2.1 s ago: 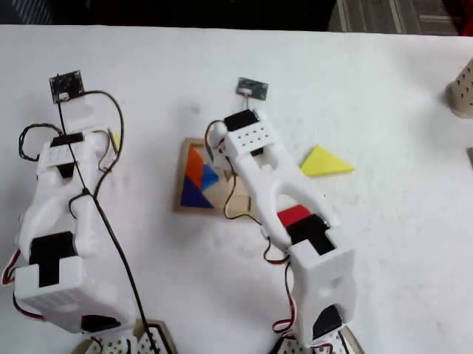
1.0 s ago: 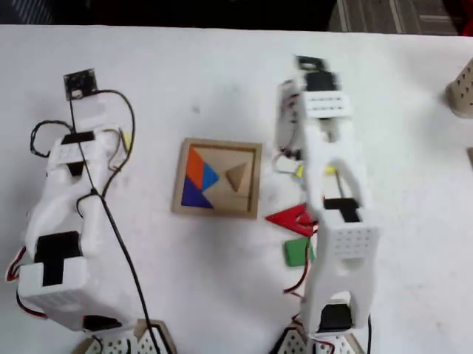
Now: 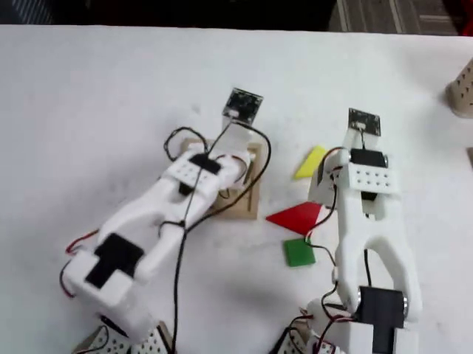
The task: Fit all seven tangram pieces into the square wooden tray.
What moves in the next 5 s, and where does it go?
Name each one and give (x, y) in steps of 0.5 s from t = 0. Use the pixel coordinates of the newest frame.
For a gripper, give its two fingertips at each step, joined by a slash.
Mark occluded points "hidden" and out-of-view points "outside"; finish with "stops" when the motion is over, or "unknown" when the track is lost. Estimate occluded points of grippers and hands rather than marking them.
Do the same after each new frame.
left gripper: (224, 176)/(228, 167) (233, 182)/(238, 174) (238, 190)/(244, 183) (238, 202)/(244, 195) (237, 210)/(243, 203) (229, 203)/(234, 196) (234, 200)/(239, 194) (233, 199)/(238, 192) (226, 196)/(231, 189) (223, 191)/(228, 183) (229, 191)/(234, 184)

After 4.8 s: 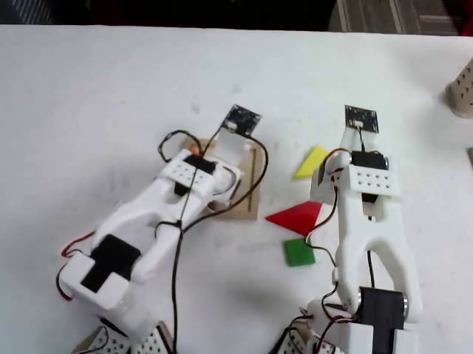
left gripper: (219, 185)/(223, 178) (245, 201)/(251, 194) (240, 203)/(246, 196) (235, 205)/(241, 198) (226, 201)/(231, 194) (228, 195)/(233, 187) (234, 187)/(239, 180) (239, 192)/(244, 184) (229, 196)/(234, 189) (219, 196)/(223, 189) (215, 190)/(220, 183)

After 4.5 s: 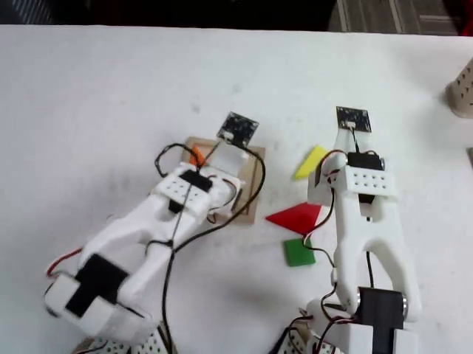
left gripper: (219, 196)/(223, 189) (215, 190)/(220, 183) (211, 185)/(216, 177) (209, 182)/(213, 175) (200, 178)/(204, 171) (172, 167)/(176, 160) (163, 161)/(166, 153) (163, 162)/(166, 154) (160, 162)/(163, 154) (152, 160)/(155, 152) (143, 153)/(145, 145)
right gripper: (337, 207)/(341, 187) (337, 207)/(341, 187) (337, 207)/(341, 187) (337, 207)/(341, 187) (335, 212)/(337, 190) (322, 236)/(318, 209) (305, 258)/(297, 229) (300, 263)/(292, 237) (301, 251)/(295, 229) (288, 229)/(280, 207) (256, 207)/(245, 187)

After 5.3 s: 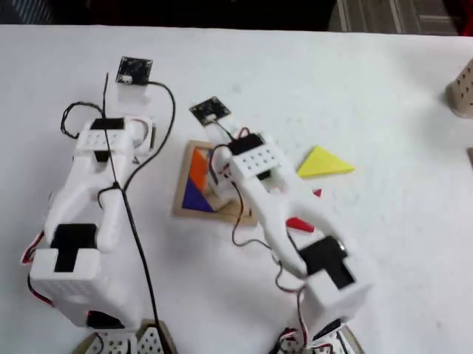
green square: hidden hidden (232, 182) (233, 182) (232, 183) hidden hidden hidden hidden (214, 198) (214, 198)
left gripper: (138, 146)/(140, 138) (139, 146)/(140, 138) (153, 147)/(155, 138) (203, 159)/(207, 152) (232, 173)/(237, 166) (235, 178)/(240, 171) (232, 181)/(238, 174) (228, 187)/(234, 181) (224, 188)/(230, 181) (218, 170)/(222, 162) (213, 163)/(217, 155)
right gripper: (237, 195)/(226, 176) (237, 193)/(226, 173) (260, 188)/(251, 168) (289, 185)/(284, 165) (297, 185)/(293, 164) (298, 185)/(294, 164) (298, 185)/(294, 164) (297, 184)/(293, 163) (299, 183)/(295, 162) (334, 178)/(341, 157) (335, 177)/(341, 157)

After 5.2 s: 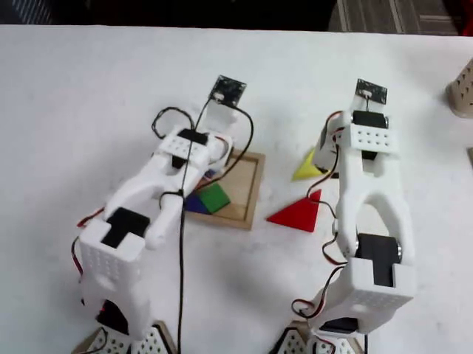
small blue triangle: (211, 171) (210, 178) (210, 181) hidden hidden hidden (205, 183) stops
large yellow triangle: (319, 164) (319, 164) (319, 164) (319, 164) (319, 164) (319, 164) (319, 164) (318, 166) (313, 168) (310, 169) (309, 163)
left gripper: (211, 160)/(215, 153) (211, 164)/(217, 156) (217, 166)/(222, 159) (218, 170)/(224, 163) (218, 173)/(224, 167) (215, 171)/(220, 164) (197, 161)/(201, 153) (173, 150)/(176, 142) stops
right gripper: (335, 177)/(341, 156) (335, 177)/(341, 156) (335, 177)/(341, 156) (335, 176)/(341, 156) (335, 176)/(341, 156) (334, 176)/(341, 155) (331, 171)/(336, 150) (327, 169)/(329, 146) (327, 181)/(329, 158) (323, 188)/(323, 165) (307, 174)/(299, 151)

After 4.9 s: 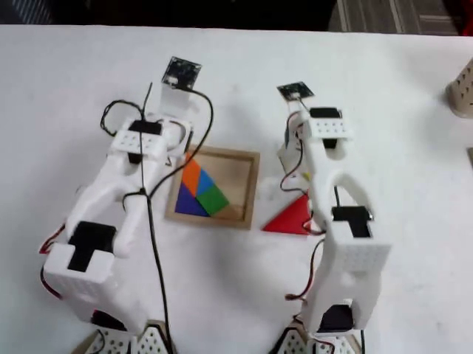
large yellow triangle: (309, 164) (310, 159) (310, 157) (309, 155) (309, 154) (309, 156) (307, 156) (310, 155) (283, 164) (255, 174) (246, 174)
left gripper: (171, 148)/(175, 139) (171, 148)/(175, 139) (171, 148)/(175, 139) (171, 148)/(175, 139) (171, 148)/(175, 139) (171, 148)/(175, 139) (169, 147)/(172, 139) (169, 147)/(173, 139) (152, 154)/(155, 146) (136, 161)/(137, 153) (120, 172)/(122, 164)
right gripper: (307, 176)/(299, 153) (308, 167)/(299, 146) (307, 164)/(298, 144) (306, 160)/(297, 141) (307, 159)/(298, 141) (308, 161)/(300, 145) (303, 167)/(298, 146) (307, 165)/(303, 145) (279, 171)/(275, 151) (250, 176)/(248, 157) (240, 177)/(239, 158)

